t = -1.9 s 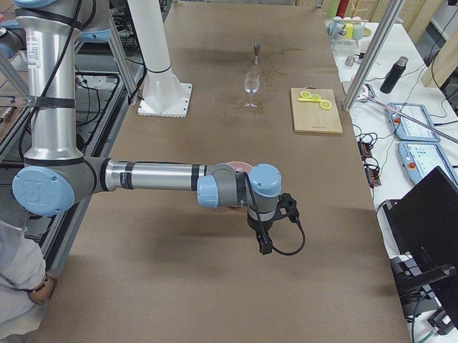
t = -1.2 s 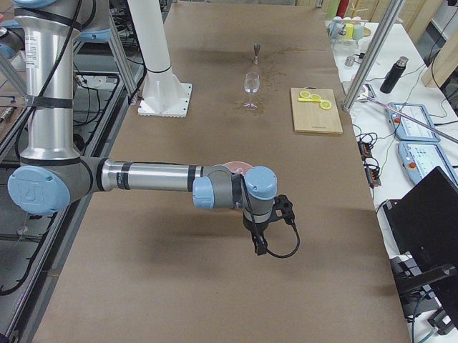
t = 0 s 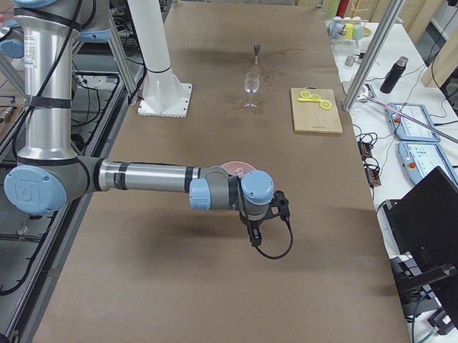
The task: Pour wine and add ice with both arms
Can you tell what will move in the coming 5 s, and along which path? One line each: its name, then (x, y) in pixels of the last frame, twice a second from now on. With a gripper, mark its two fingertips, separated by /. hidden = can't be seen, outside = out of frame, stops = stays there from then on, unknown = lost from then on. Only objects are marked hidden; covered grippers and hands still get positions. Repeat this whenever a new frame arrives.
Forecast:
robot's left gripper: outside/(247, 1) (259, 0)/(254, 2) (271, 13)/(265, 17) (268, 28)/(262, 30) (265, 33)/(257, 36) (265, 36)/(256, 39) (257, 44)/(248, 46) (256, 49)/(246, 51) (254, 55)/(245, 58) (258, 56)/(249, 60) (259, 58)/(250, 62)
robot's right gripper: (247, 215)/(253, 240) (250, 202)/(258, 225) (252, 197)/(263, 219) (256, 193)/(267, 215) (256, 190)/(268, 211) (257, 189)/(269, 211) (259, 190)/(270, 212) (259, 191)/(270, 213) (259, 194)/(269, 216) (258, 196)/(268, 218) (260, 197)/(270, 220)

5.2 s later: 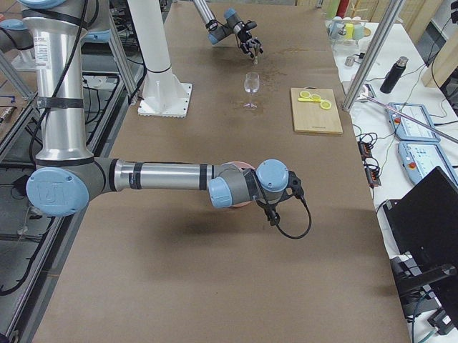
steel jigger: (256, 54) (256, 54) (257, 54) (258, 55) (261, 57) (263, 59) (266, 60) (269, 61) (266, 60) (264, 61) (261, 62)
robot's left gripper: (259, 57)/(251, 62) (260, 57)/(252, 62) (260, 59)/(253, 63) (259, 60)/(255, 62) (258, 61)/(256, 62) (261, 64)/(259, 65) (268, 69)/(266, 70) (270, 69)/(268, 70) (268, 67)/(265, 69) (264, 69)/(262, 71) (264, 68)/(261, 71)

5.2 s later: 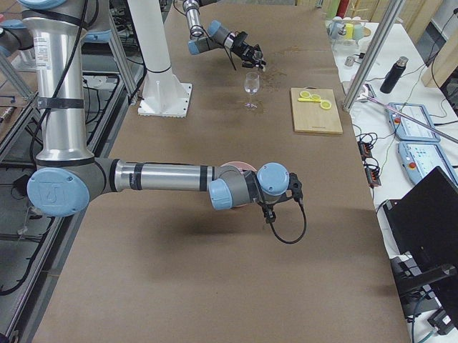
steel jigger: (260, 62) (258, 63) (256, 64) (258, 63) (259, 62) (259, 61) (259, 60) (258, 59) (264, 52) (271, 43) (278, 35)
robot's left gripper: (264, 68)/(261, 71) (261, 69)/(259, 72) (261, 69)/(259, 72) (263, 67)/(261, 70) (264, 66)/(263, 69) (265, 66)/(264, 69) (264, 65)/(263, 68) (263, 61)/(262, 64) (266, 46)/(264, 50) (279, 40)/(278, 43) (281, 38)/(281, 40)
robot's right gripper: (260, 192)/(267, 215) (260, 193)/(267, 216) (260, 194)/(267, 217) (260, 194)/(267, 217) (260, 194)/(266, 218) (260, 195)/(266, 218) (260, 195)/(266, 218) (260, 194)/(266, 217) (261, 195)/(266, 218) (263, 196)/(269, 219) (270, 197)/(278, 220)

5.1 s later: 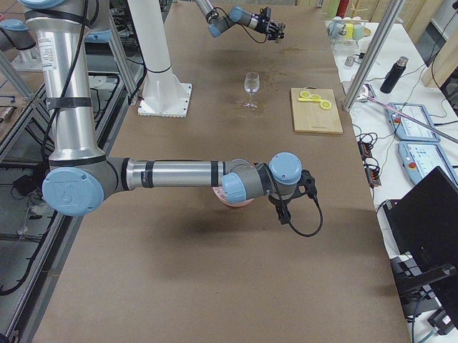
robot's left gripper: (280, 38)/(280, 41) (282, 38)/(282, 40) (278, 38)/(278, 39) (276, 32)/(276, 34) (275, 33)/(275, 35) (274, 35)/(274, 37) (272, 33)/(272, 39) (263, 34)/(262, 40) (258, 19)/(256, 22) (256, 11)/(255, 13) (257, 10)/(256, 13)
robot's right gripper: (273, 196)/(281, 219) (281, 187)/(291, 208) (285, 181)/(295, 201) (284, 181)/(293, 201) (283, 181)/(293, 201) (283, 181)/(292, 201) (283, 180)/(292, 200) (284, 176)/(293, 196) (282, 165)/(290, 184) (257, 162)/(262, 181) (234, 165)/(241, 180)

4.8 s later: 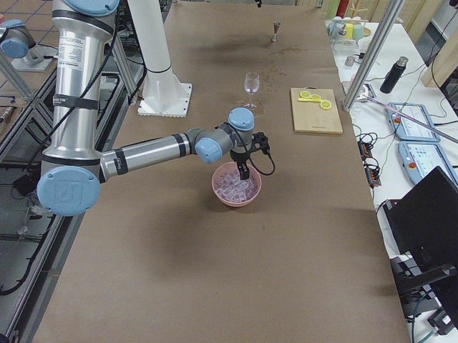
clear ice cube: (240, 183) (240, 183) (240, 183) (240, 183) (242, 177) (250, 135) (258, 93) (257, 83) (256, 76) (255, 72) hidden
robot's right gripper: (237, 163)/(244, 179) (232, 169)/(242, 182) (232, 174)/(242, 186) (234, 179)/(240, 185) (236, 180)/(239, 183) (247, 151)/(250, 155) (255, 94)/(257, 98) (252, 67)/(253, 71) (254, 67)/(254, 71) (259, 74)/(262, 88) (278, 121)/(287, 137)

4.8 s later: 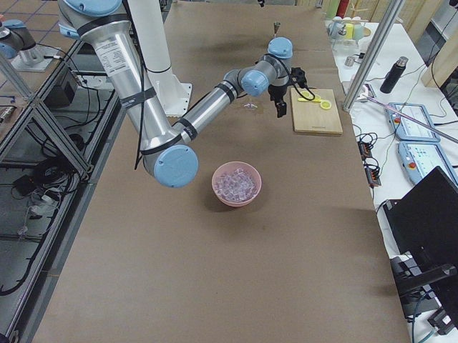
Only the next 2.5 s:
robot's left gripper: (260, 9)/(259, 12) (258, 8)/(257, 12) (257, 8)/(256, 13) (255, 14)/(254, 18) (252, 12)/(249, 16) (249, 8)/(244, 12)
robot's right gripper: (272, 102)/(279, 117) (290, 166)/(301, 186) (285, 208)/(297, 232) (277, 222)/(287, 247) stops

